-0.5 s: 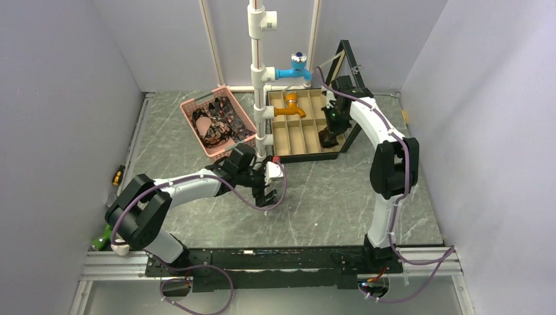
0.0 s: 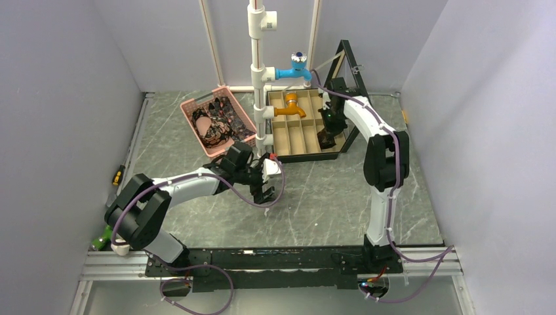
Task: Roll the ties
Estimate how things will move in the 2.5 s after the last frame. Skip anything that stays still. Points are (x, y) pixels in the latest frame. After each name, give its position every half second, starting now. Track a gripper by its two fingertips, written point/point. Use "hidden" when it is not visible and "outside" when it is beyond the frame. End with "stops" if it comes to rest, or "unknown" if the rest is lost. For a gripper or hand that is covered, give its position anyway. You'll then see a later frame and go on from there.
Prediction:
robot's left gripper: (274, 176)/(277, 199) (271, 174)/(274, 196) (271, 172)/(274, 194) (266, 165)/(272, 186) (249, 151)/(259, 171) (213, 149)/(230, 164)
robot's right gripper: (329, 138)/(329, 138) (327, 138)/(328, 137) (322, 133)/(330, 131) (314, 127)/(328, 124) (314, 162)/(333, 155) (329, 172)/(352, 162)

